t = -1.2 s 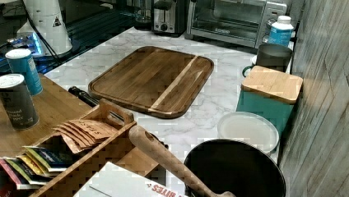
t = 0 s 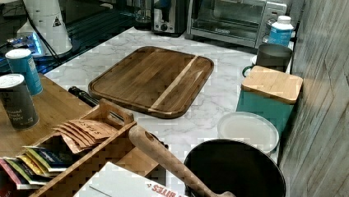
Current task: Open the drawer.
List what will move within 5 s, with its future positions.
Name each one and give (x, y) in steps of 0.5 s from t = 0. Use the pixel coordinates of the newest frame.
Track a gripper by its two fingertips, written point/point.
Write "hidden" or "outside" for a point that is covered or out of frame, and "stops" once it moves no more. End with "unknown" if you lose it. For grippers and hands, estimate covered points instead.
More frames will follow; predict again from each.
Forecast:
wooden drawer with black handle: (80, 151) (80, 151) (80, 151) (80, 151) (80, 151) (80, 151) (80, 151) (80, 151) (80, 151) (84, 148) (105, 133)
black robot gripper: outside (92, 48)/(138, 45) (84, 72)/(130, 67) (88, 84)/(133, 77) (101, 87)/(142, 79) (110, 91)/(148, 84) (104, 99)/(145, 99) (97, 106)/(142, 114) (98, 108)/(141, 118) (101, 104)/(144, 114) (128, 94)/(164, 103)

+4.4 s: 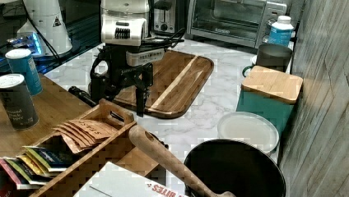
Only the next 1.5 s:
wooden drawer with black handle: (80, 151) (101, 136) (122, 121) (139, 109)
black robot gripper: (96, 106)/(140, 116) (122, 96)/(160, 105) (149, 87)/(179, 94) (170, 79)/(195, 84)

